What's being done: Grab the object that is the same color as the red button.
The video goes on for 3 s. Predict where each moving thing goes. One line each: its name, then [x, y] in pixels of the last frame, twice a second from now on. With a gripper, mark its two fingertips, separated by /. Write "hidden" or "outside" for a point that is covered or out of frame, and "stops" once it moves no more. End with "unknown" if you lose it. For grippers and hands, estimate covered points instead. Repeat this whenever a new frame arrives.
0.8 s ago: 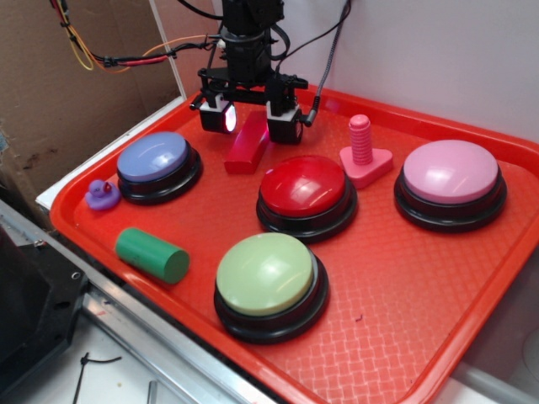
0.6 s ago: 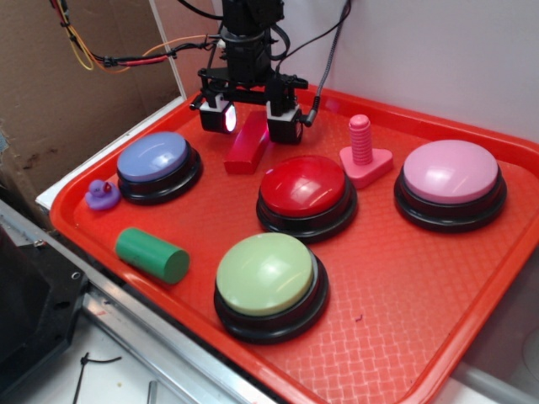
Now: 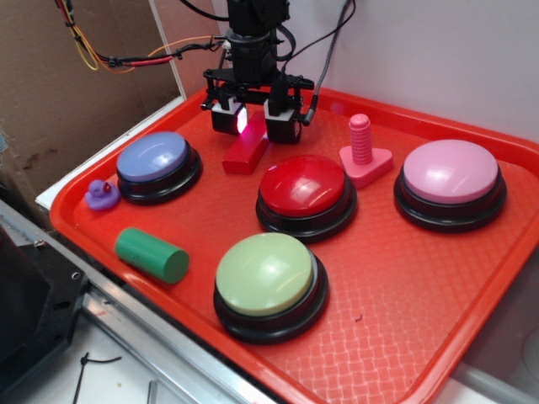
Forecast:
red rectangular block: [248, 142] [246, 144] [246, 144] [247, 144] [249, 144] [238, 137] [227, 130]
black robot gripper: [232, 131]/[280, 141] [226, 131]/[277, 141] [221, 131]/[278, 141] [225, 130]/[281, 140] [236, 130]/[285, 140] [225, 122]/[275, 131] [214, 114]/[265, 122]

